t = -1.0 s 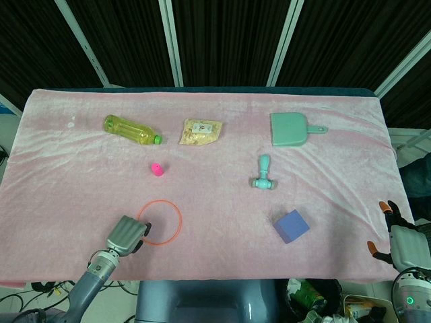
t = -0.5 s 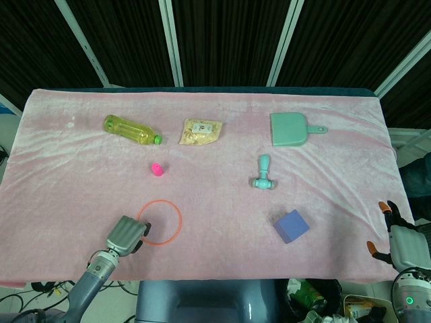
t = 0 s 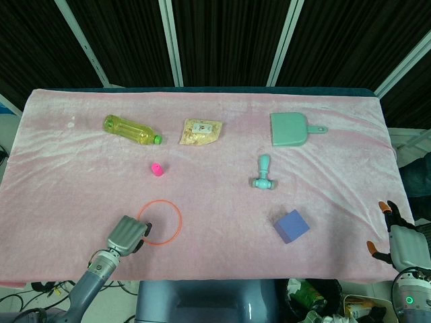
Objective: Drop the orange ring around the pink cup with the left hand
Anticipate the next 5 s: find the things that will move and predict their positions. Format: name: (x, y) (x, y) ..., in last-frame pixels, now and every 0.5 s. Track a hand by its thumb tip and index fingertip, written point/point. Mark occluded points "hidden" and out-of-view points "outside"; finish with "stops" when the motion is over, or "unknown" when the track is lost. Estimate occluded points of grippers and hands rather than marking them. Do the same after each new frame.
orange ring: (159, 222) (160, 221) (159, 221) (156, 219) (156, 214) (155, 196) (155, 174) (158, 168) (158, 172) stops
left hand: (143, 240)/(147, 234) (143, 240)/(146, 236) (143, 239)/(145, 236) (143, 238)/(144, 236) (143, 234)/(145, 231) (144, 217)/(146, 213) (145, 195)/(147, 192) (150, 192)/(153, 186) (156, 202)/(161, 190) (126, 208)/(131, 189) (68, 229)/(64, 199)
right hand: (369, 242)/(380, 203) (369, 242)/(380, 203) (369, 242)/(380, 203) (369, 242)/(380, 203) (369, 242)/(380, 203) (369, 243)/(379, 203) (369, 243)/(380, 203) (370, 243)/(381, 203) (370, 242)/(381, 203) (370, 242)/(381, 203) (359, 238)/(367, 197)

